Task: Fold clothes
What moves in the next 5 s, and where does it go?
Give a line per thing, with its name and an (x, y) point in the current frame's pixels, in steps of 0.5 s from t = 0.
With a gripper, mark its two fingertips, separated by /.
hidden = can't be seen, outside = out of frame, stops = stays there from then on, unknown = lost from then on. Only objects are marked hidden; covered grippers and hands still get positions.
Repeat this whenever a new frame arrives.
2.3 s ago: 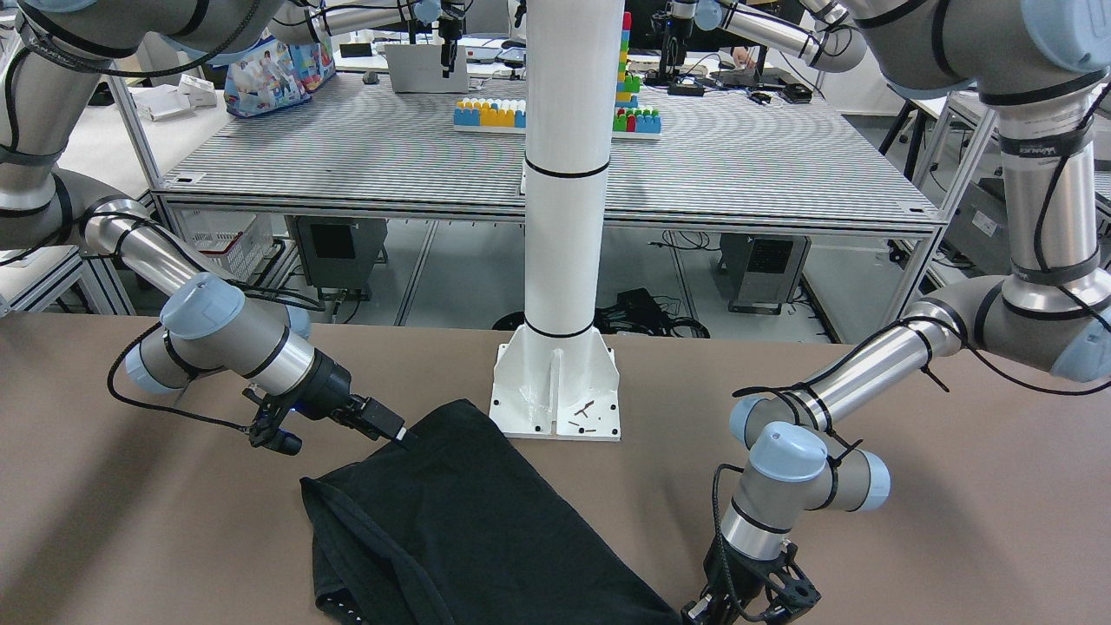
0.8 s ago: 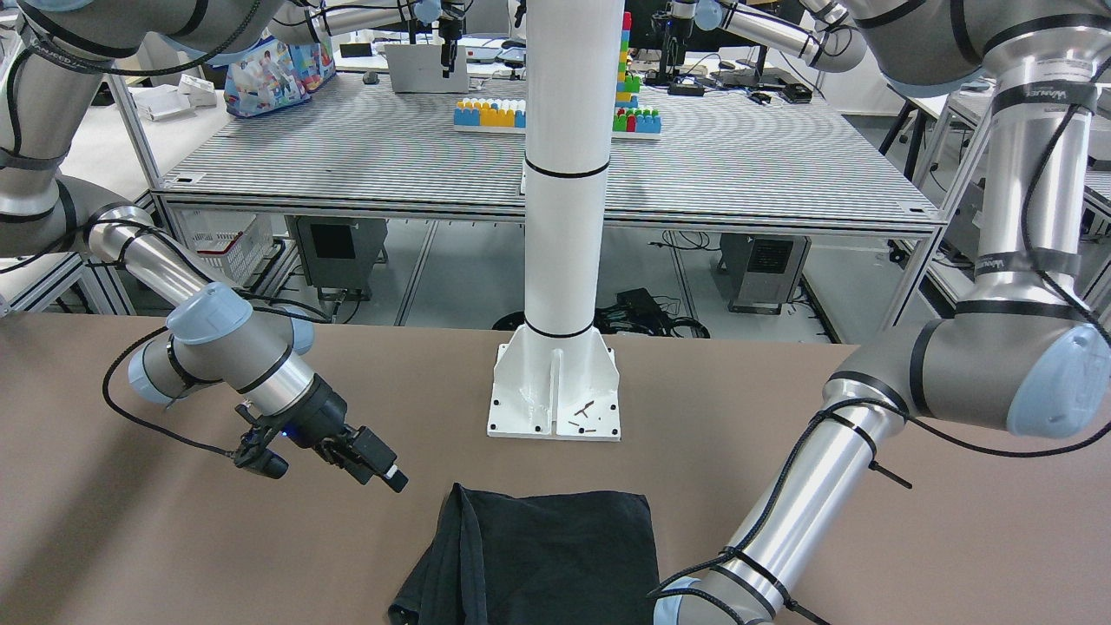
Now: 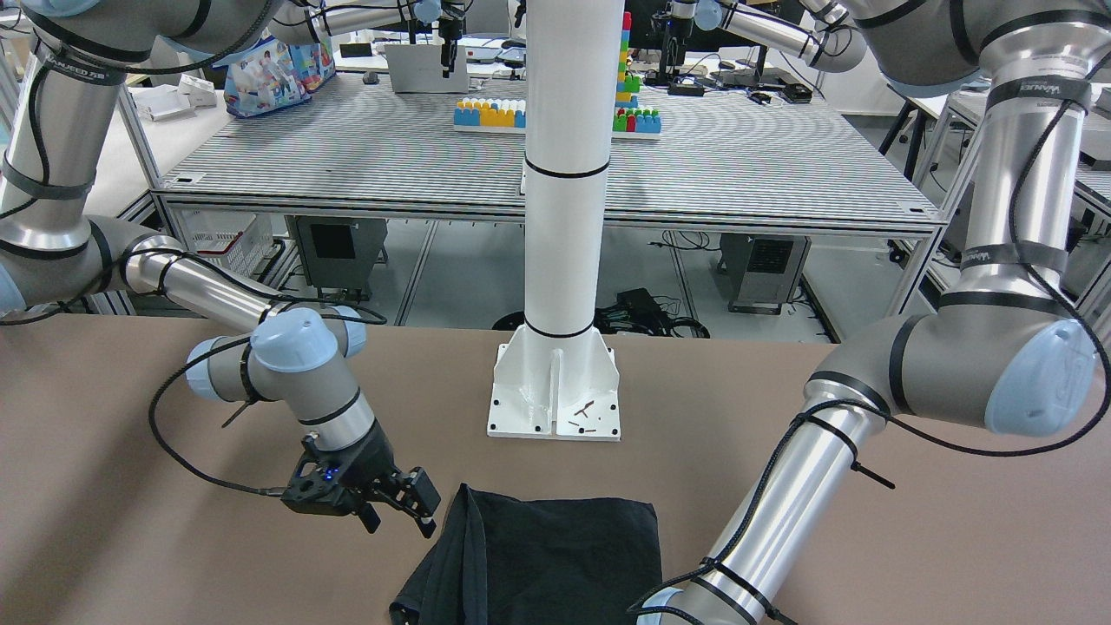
left gripper: (429, 531)/(373, 528) (458, 521)/(409, 518) (486, 511)/(445, 509) (511, 502)/(477, 501) (500, 506)/(471, 505) (489, 510)/(466, 510) (477, 497)/(459, 496) (465, 482)/(452, 481) (454, 468)/(447, 466) (462, 466)/(441, 463) (469, 476)/(428, 470)

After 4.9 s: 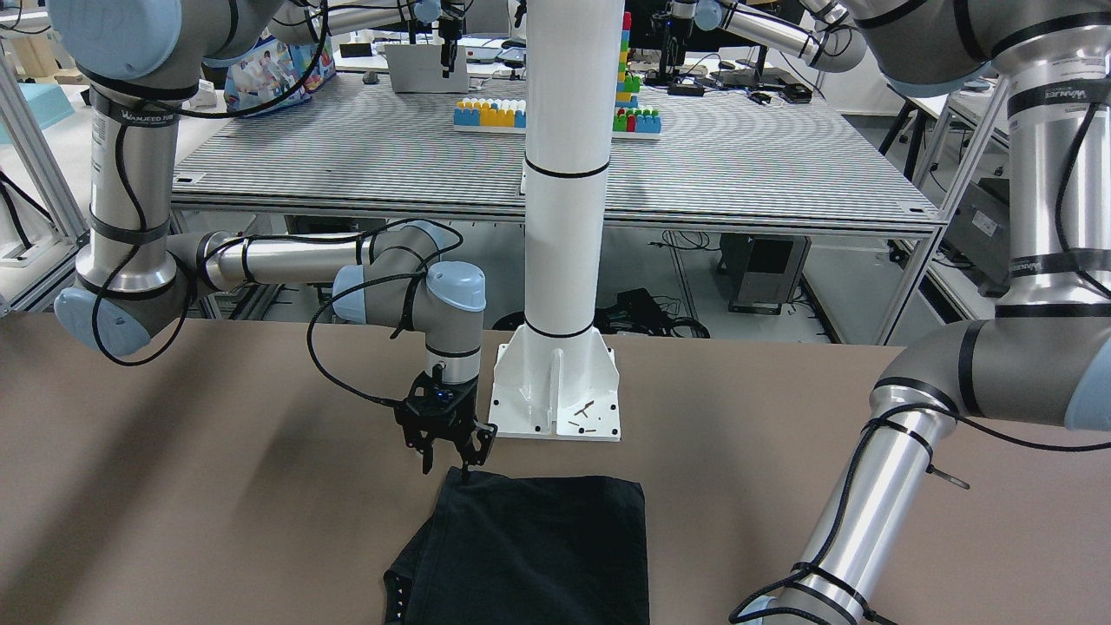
left gripper: (467, 476)/(425, 470) (483, 479)/(444, 463) (486, 483)/(454, 466) (478, 487)/(456, 476) (476, 488)/(459, 480) (475, 488)/(463, 482) (476, 485)/(467, 482) (484, 474)/(475, 473) stops

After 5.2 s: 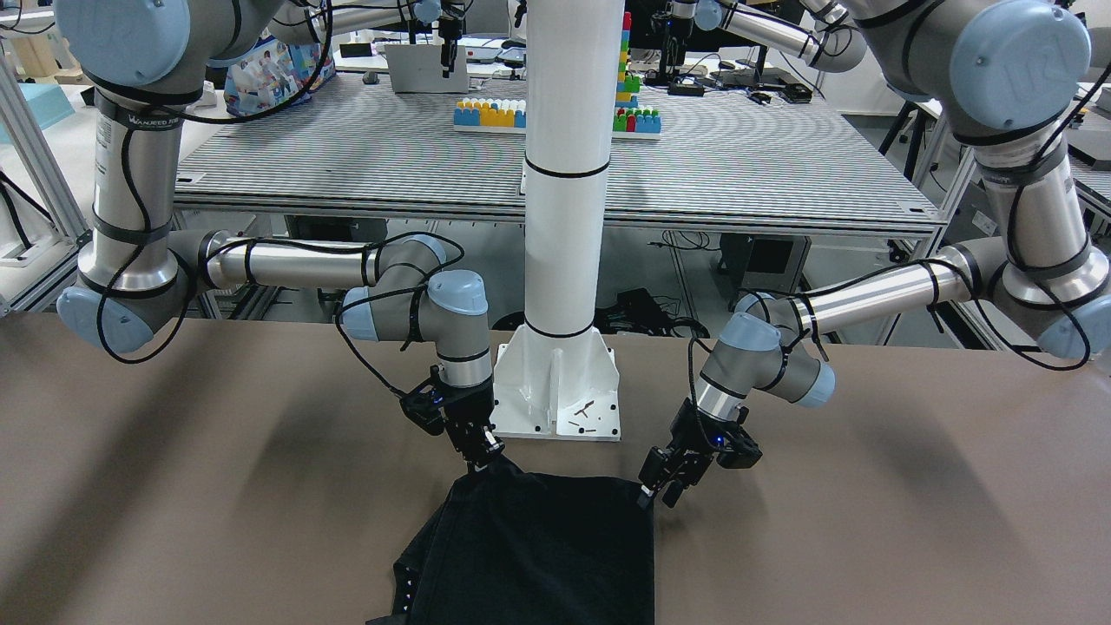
black garment: (533, 552) (533, 552) (533, 552) (533, 551) (530, 545) (527, 539) (525, 545) (529, 595) hidden hidden hidden
left gripper: (488, 469)/(479, 469) (488, 469)/(479, 469) (488, 469)/(479, 469) (487, 468)/(478, 468) (477, 461)/(468, 461) (466, 454)/(458, 454) (452, 472)/(443, 472) (423, 582)/(412, 584) outside outside outside
right gripper: (642, 504)/(668, 505) (643, 500)/(663, 503) (644, 497)/(658, 502) (644, 493)/(652, 498) (640, 476)/(648, 480) (636, 458)/(644, 462) (638, 470)/(645, 474) (656, 589)/(665, 594) outside outside outside

